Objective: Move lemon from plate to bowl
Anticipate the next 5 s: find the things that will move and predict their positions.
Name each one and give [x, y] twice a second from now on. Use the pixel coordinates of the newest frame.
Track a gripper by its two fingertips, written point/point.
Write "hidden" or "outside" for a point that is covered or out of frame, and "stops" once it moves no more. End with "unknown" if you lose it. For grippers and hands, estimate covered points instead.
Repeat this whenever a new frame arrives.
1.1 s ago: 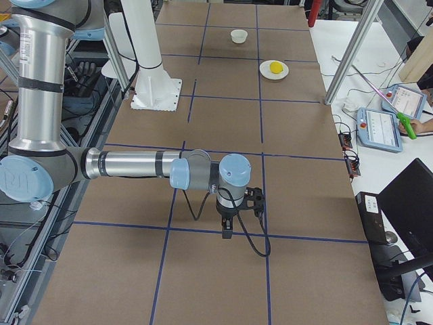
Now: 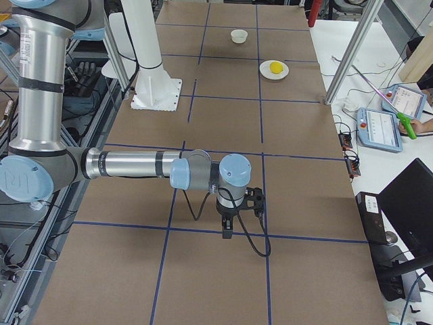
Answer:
yellow lemon: [276, 67] [276, 67] [276, 67] [276, 67] [276, 67] [276, 67] [278, 61] [274, 50] [258, 32] [251, 33] [244, 33]
right gripper: outside outside [271, 47]/[271, 42] [275, 58]/[275, 53] [278, 68]/[278, 63] [276, 71]/[276, 66] [278, 65]/[278, 60] [273, 54]/[274, 49] [257, 36]/[257, 31] [250, 34]/[250, 29] [243, 32]/[243, 28]

